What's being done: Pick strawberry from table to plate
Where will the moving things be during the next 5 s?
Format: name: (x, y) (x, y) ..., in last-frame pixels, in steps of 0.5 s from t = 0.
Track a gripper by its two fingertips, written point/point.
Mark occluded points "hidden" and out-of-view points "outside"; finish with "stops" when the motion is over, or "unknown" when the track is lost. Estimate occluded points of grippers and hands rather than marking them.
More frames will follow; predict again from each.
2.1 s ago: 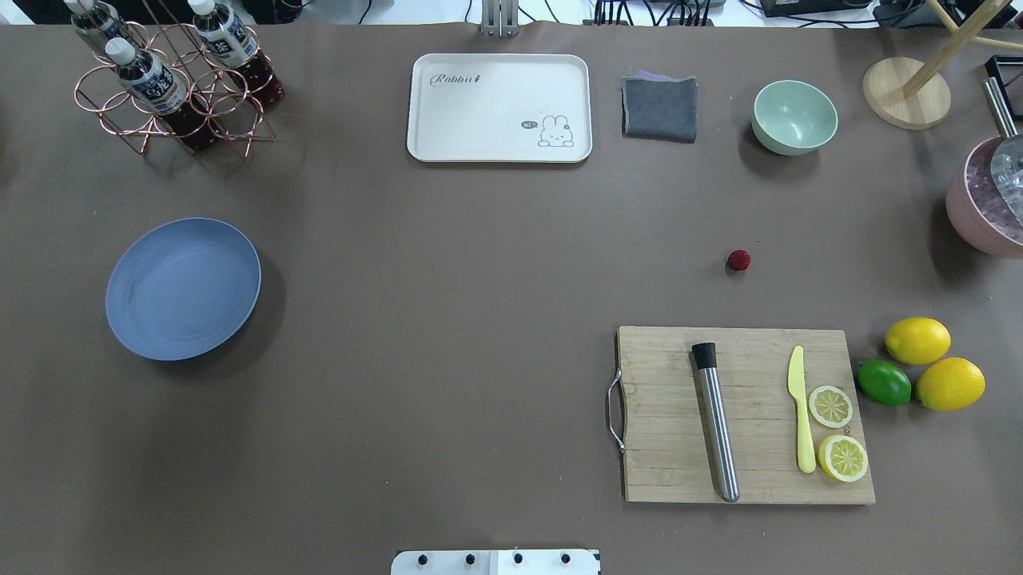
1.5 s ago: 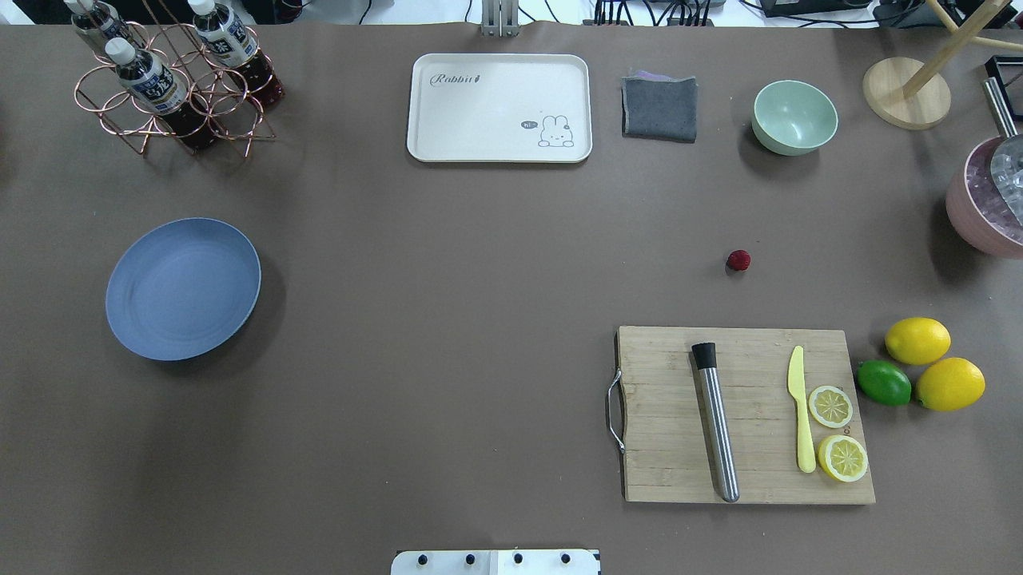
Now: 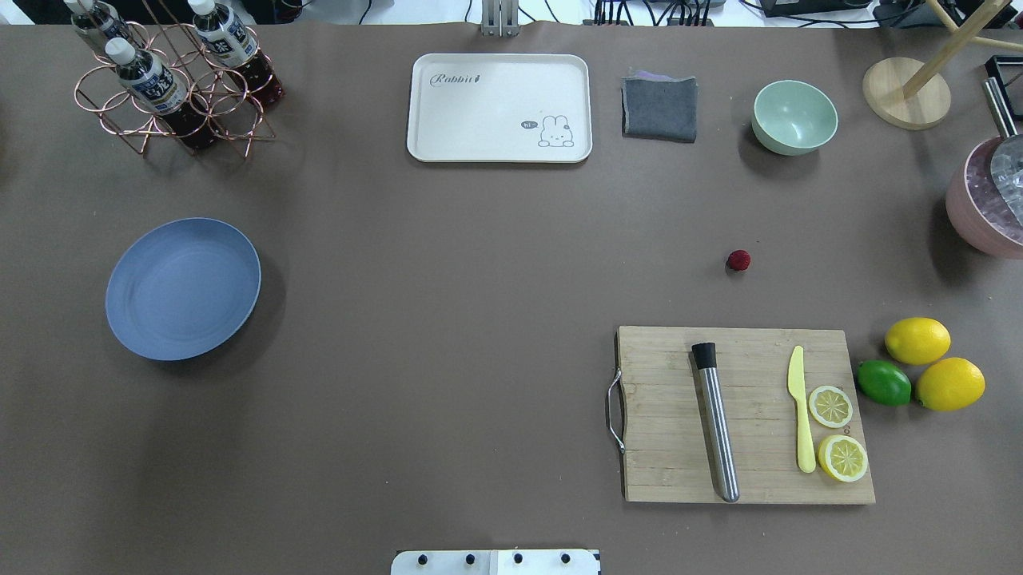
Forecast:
robot's left gripper: outside outside outside outside outside outside/(45, 231) (90, 270)/(134, 281) (87, 284)/(130, 295) (86, 289)/(126, 299) (109, 292)/(131, 298) (117, 293)/(136, 297)
robot's right gripper: outside outside outside outside outside outside outside (961, 198)/(1021, 211) (910, 209)/(971, 221) (893, 213)/(954, 225) (889, 214)/(950, 228)

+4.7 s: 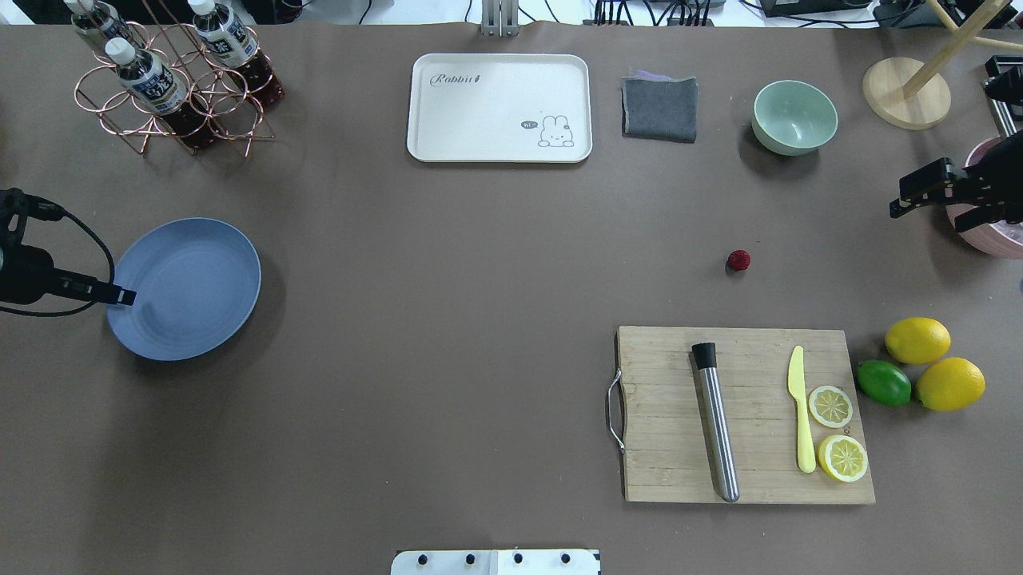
blue plate: (184, 289) (193, 291) (219, 301) (264, 273) (310, 260) (359, 268) (400, 286) (435, 315) (479, 344) (504, 347) (503, 346)
red strawberry: (739, 260) (739, 260) (739, 260) (739, 260) (739, 260) (739, 260) (736, 257) (731, 252) (722, 244) (682, 254) (619, 285)
robot's left gripper: (112, 293)/(132, 298) (126, 293)/(136, 295) (155, 287)/(157, 287) (195, 260)/(197, 260) (254, 262)/(257, 262) (303, 270)/(305, 270) (311, 275)/(313, 274) (334, 300)/(337, 299) (405, 343)/(407, 342) (421, 334)/(429, 333) (364, 280)/(415, 270)
robot's right gripper: (892, 213)/(953, 226) (885, 216)/(946, 230) (863, 220)/(923, 231) (799, 218)/(859, 227) (733, 239)/(791, 245) (716, 257)/(771, 261) (721, 263)/(758, 265) (721, 259)/(740, 261) (706, 246)/(726, 248) (678, 242)/(698, 244) (607, 278)/(629, 283)

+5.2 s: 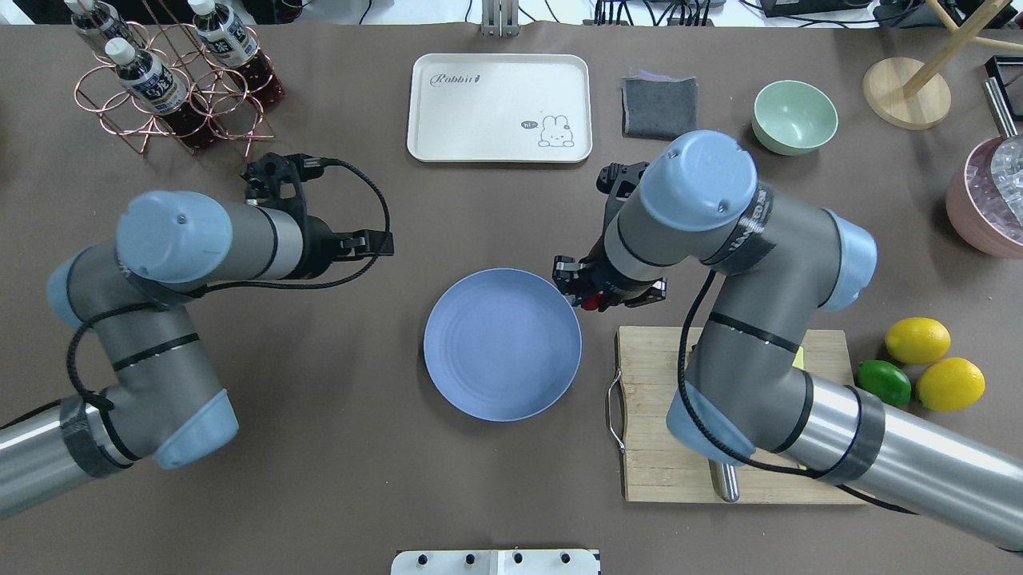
red strawberry: (593, 299) (532, 338) hidden hidden (502, 337) stops
robot's left gripper: (332, 255)/(387, 249) (240, 211)/(297, 212) (163, 210)/(219, 216) (104, 214)/(160, 223) (89, 216)/(145, 225) (42, 225)/(97, 237) outside outside outside outside outside
robot's right gripper: (576, 302)/(598, 306) (527, 346)/(549, 348) (508, 344)/(529, 346) (494, 339)/(516, 341) (472, 319)/(533, 329) (625, 253)/(694, 262) (877, 226)/(947, 215) outside outside outside outside

